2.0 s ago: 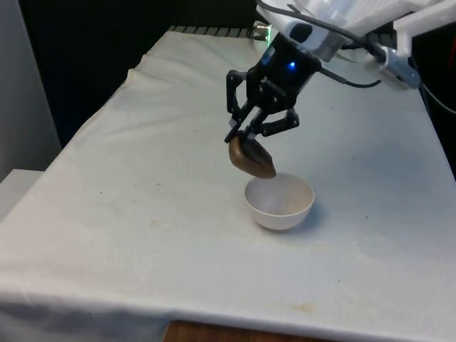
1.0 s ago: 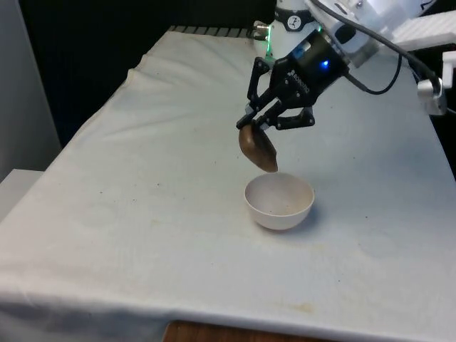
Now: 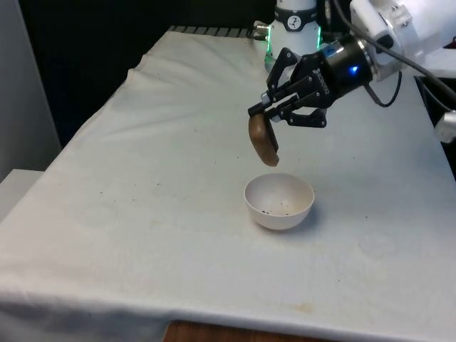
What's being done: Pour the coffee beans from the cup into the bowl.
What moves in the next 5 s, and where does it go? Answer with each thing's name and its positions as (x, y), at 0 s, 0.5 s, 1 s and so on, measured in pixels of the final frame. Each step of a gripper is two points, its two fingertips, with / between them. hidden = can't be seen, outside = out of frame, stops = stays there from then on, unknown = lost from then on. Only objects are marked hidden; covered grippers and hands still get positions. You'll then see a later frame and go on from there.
brown wooden cup: (264, 140) (266, 137) (270, 133) (276, 127) (281, 122) (291, 115) (294, 112) (295, 110) (295, 108) (296, 105) (298, 95)
black robot gripper: (249, 112)/(261, 120) (255, 108)/(266, 116) (262, 102)/(272, 111) (271, 95)/(279, 105) (279, 89)/(285, 100) (290, 81)/(297, 93) (294, 77)/(301, 90) (296, 76)/(303, 88) (295, 74)/(303, 87) (295, 70)/(302, 83) (297, 60)/(304, 73)

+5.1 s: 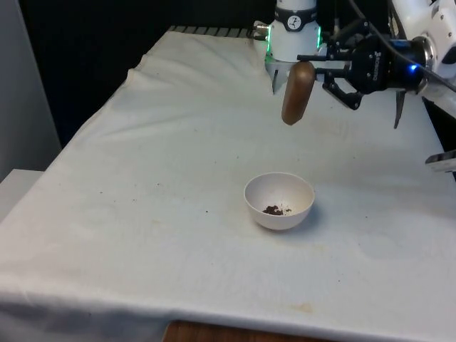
brown wooden cup: (299, 93) (299, 82) (296, 74) (291, 71) (285, 69) (281, 68) (278, 66) (278, 66) (280, 70) (280, 78) (281, 86)
black robot gripper: (298, 58)/(305, 71) (299, 47)/(305, 60) (295, 38)/(301, 51) (290, 35)/(296, 48) (284, 34)/(290, 47) (279, 33)/(286, 45) (275, 31)/(282, 43) (275, 31)/(283, 43) (276, 35)/(284, 46) (275, 45)/(283, 55) (274, 54)/(283, 63)

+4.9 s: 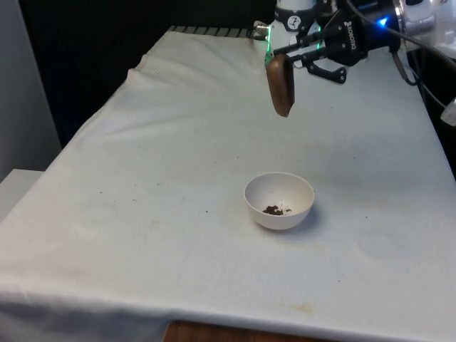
brown wooden cup: (281, 85) (283, 91) (286, 99) (288, 108) (291, 115) (294, 121) (297, 127) (298, 132) (299, 138) (294, 144) (279, 148)
black robot gripper: (274, 53)/(283, 62) (274, 60)/(284, 68) (276, 70)/(286, 77) (277, 80)/(288, 86) (279, 89)/(290, 95) (281, 96)/(293, 102) (283, 103)/(295, 108) (283, 110)/(295, 115) (283, 118)/(294, 123) (278, 125)/(289, 130) (263, 129)/(273, 134)

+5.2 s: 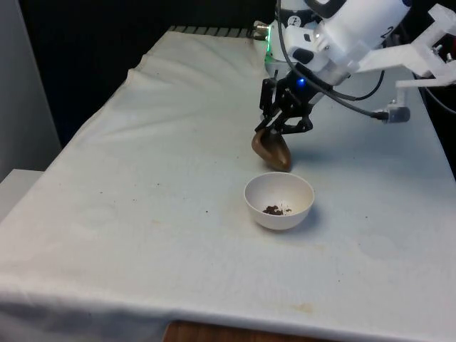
brown wooden cup: (272, 150) (265, 149) (262, 149) (261, 150) (256, 147) (258, 150) (258, 152) (259, 153) (262, 154) (266, 155) (270, 155)
black robot gripper: (256, 130)/(266, 135) (250, 130)/(260, 135) (246, 131)/(256, 136) (244, 133)/(254, 138) (238, 131)/(248, 135) (239, 136)/(248, 140) (238, 139)/(247, 144) (237, 143)/(246, 147) (239, 146)/(248, 150) (243, 149)/(252, 152) (247, 150)/(256, 153)

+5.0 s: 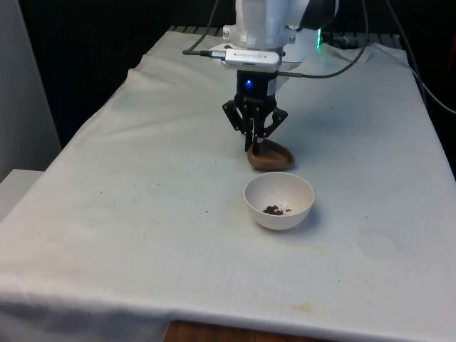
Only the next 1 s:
black robot gripper: (247, 150)/(256, 153) (242, 148)/(264, 153) (232, 138)/(274, 147)

